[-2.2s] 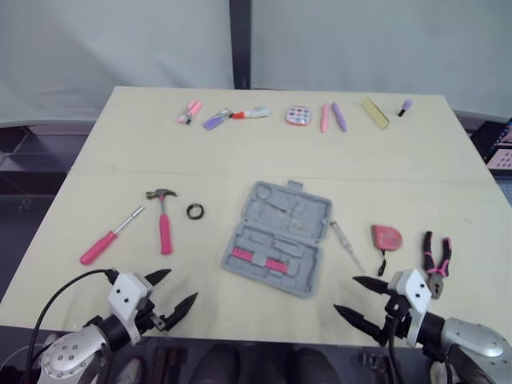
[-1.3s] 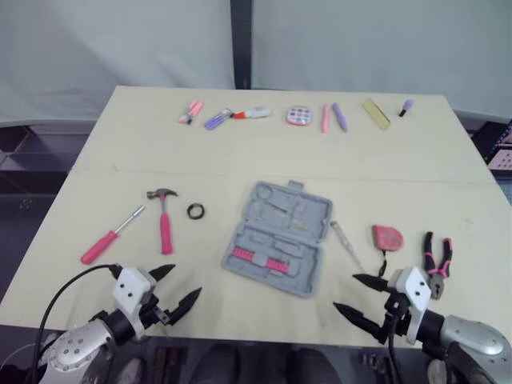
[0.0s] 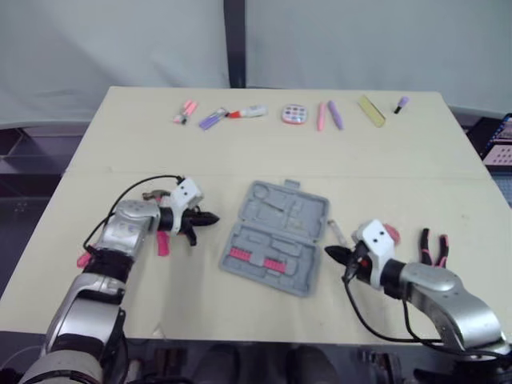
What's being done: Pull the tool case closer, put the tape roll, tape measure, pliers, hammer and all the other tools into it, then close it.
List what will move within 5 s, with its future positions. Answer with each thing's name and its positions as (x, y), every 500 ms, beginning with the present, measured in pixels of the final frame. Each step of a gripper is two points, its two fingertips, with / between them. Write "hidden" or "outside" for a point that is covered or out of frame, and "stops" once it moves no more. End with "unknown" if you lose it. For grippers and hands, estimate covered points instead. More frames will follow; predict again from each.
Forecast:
grey plastic tool case: (275, 238) (274, 238) (275, 238) (276, 242) (275, 255) (272, 270) (271, 281) (272, 290) (272, 293) (272, 296) (272, 298)
left gripper: (219, 218)/(219, 219) (233, 221)/(233, 222) (241, 220)/(241, 221) (243, 225)/(243, 227) (237, 240)/(237, 241) (229, 258)/(229, 259) (232, 269)/(232, 270) (230, 280)/(230, 282) (230, 283)/(230, 285) (230, 286)/(230, 287) (230, 288)/(230, 289)
right gripper: (325, 248)/(325, 250) (323, 247)/(323, 248) (320, 245)/(320, 247) (317, 246)/(317, 248) (315, 255)/(315, 257) (314, 268)/(314, 270) (312, 274)/(312, 275) (312, 282)/(312, 283) (312, 285)/(312, 286) stops

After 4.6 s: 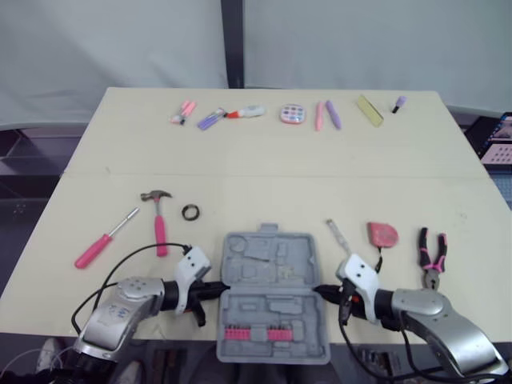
left gripper: (230, 286)/(230, 288) (230, 288)/(230, 290) (230, 289)/(230, 290) (198, 269)/(198, 271) (168, 274)/(182, 301) (160, 283)/(180, 315) (163, 260)/(179, 291) (168, 229)/(179, 259) (173, 206)/(184, 234) (181, 208)/(190, 234) (188, 211)/(195, 235)
right gripper: (313, 288)/(313, 290) (313, 288)/(313, 290) (316, 290)/(316, 292) (331, 281)/(331, 283) (346, 279)/(336, 303) (351, 280)/(339, 313) (344, 268)/(332, 304) (340, 253)/(327, 291) (349, 247)/(337, 283) (352, 247)/(340, 284) (356, 248)/(344, 286)

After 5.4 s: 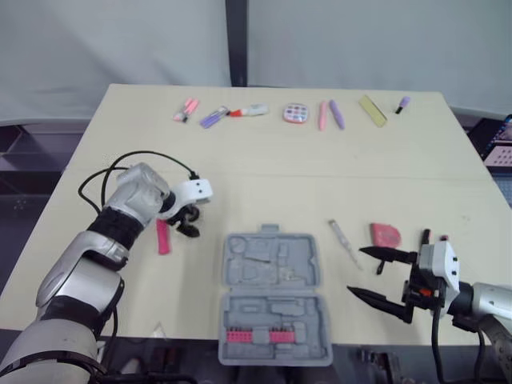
black tape roll: (191, 213) (194, 212) (197, 211) (205, 216) (225, 236) (234, 239) (237, 240) (238, 242) stops
left gripper: (194, 213)/(199, 235) (197, 213)/(200, 229) (200, 214)/(200, 223) (206, 220)/(205, 224) (227, 241)/(226, 245) (237, 243)/(235, 247) (240, 244)/(239, 248) (242, 245)/(240, 249) (242, 241)/(242, 251) (239, 232)/(242, 252) (232, 230)/(235, 242)
right gripper: (358, 249)/(346, 286) (358, 248)/(345, 285) (357, 247)/(344, 284) (355, 249)/(341, 286) (351, 260)/(336, 299) (349, 261)/(333, 299) (349, 261)/(331, 298) (350, 262)/(332, 299) (351, 261)/(331, 297) (350, 259)/(330, 295) (349, 256)/(329, 292)

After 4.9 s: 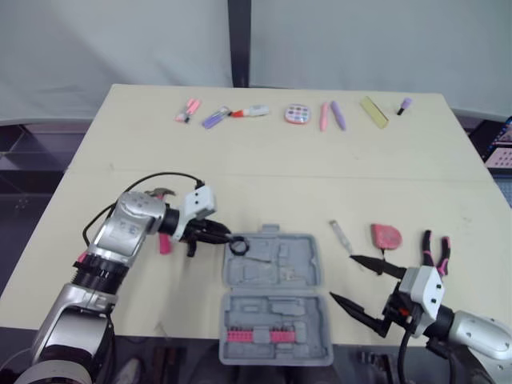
left gripper: (231, 232)/(233, 240) (237, 221)/(241, 249) (240, 229)/(244, 246) (242, 237)/(244, 245) (245, 239)/(245, 251) (243, 240)/(245, 252) (236, 245)/(240, 258) (207, 263)/(218, 286) (178, 282)/(196, 313) (191, 278)/(209, 313) (209, 264)/(224, 304)
right gripper: (349, 256)/(329, 292) (349, 257)/(330, 293) (350, 259)/(331, 295) (352, 261)/(333, 298) (353, 261)/(334, 298) (352, 260)/(334, 298) (353, 260)/(334, 298) (356, 263)/(337, 297) (359, 265)/(339, 297) (366, 264)/(351, 292) (373, 256)/(364, 280)

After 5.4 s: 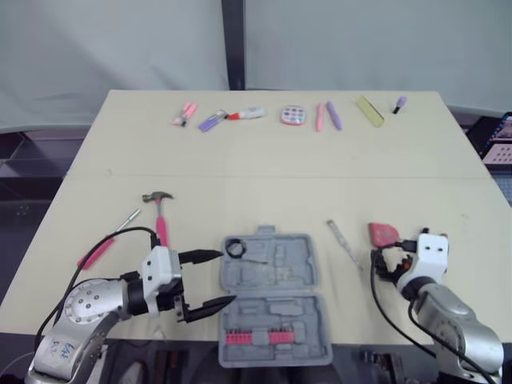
pink tape measure: (383, 236) (383, 236) (381, 235) (383, 238) (370, 266) (366, 281) (365, 288) stops
left gripper: (224, 254)/(237, 296) (222, 256)/(235, 299) (221, 258)/(234, 301) (227, 255)/(242, 298) (242, 254)/(258, 298) (234, 267)/(247, 313) (211, 281)/(219, 327) (207, 278)/(215, 324) (211, 275)/(219, 321) (217, 269)/(223, 316) (219, 267)/(224, 314)
right gripper: (378, 250)/(374, 270) (373, 250)/(371, 268) (373, 250)/(373, 264) (376, 255)/(373, 261) (364, 284)/(362, 289) (364, 300)/(362, 305) (366, 309)/(364, 314) (367, 310)/(365, 315) (380, 313)/(356, 320) (385, 290)/(362, 313) (379, 273)/(366, 307)

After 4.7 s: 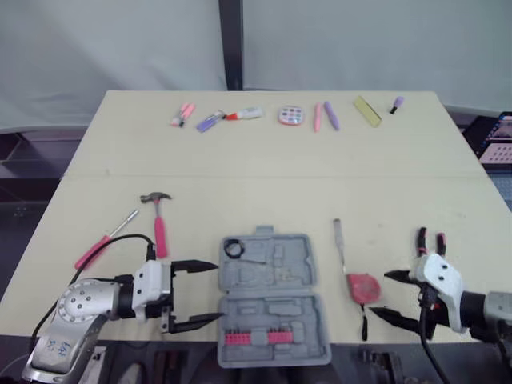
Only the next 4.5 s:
pink tape measure: (363, 288) (364, 288) (365, 289) (365, 288) (363, 282) (353, 263) (328, 247) (297, 240) (296, 246) (296, 249)
left gripper: (219, 266)/(225, 314) (219, 268)/(224, 315) (218, 269)/(224, 316) (217, 271)/(222, 319) (213, 275)/(218, 323) (223, 255)/(231, 298) (224, 248)/(233, 287) (214, 254)/(225, 291) stops
right gripper: (384, 274)/(368, 308) (376, 272)/(365, 307) (367, 270)/(362, 305) (361, 269)/(360, 303) (359, 267)/(358, 297) (351, 251)/(350, 277) (327, 237)/(326, 260) (297, 230)/(294, 252) (295, 235)/(293, 257) (294, 238)/(294, 259)

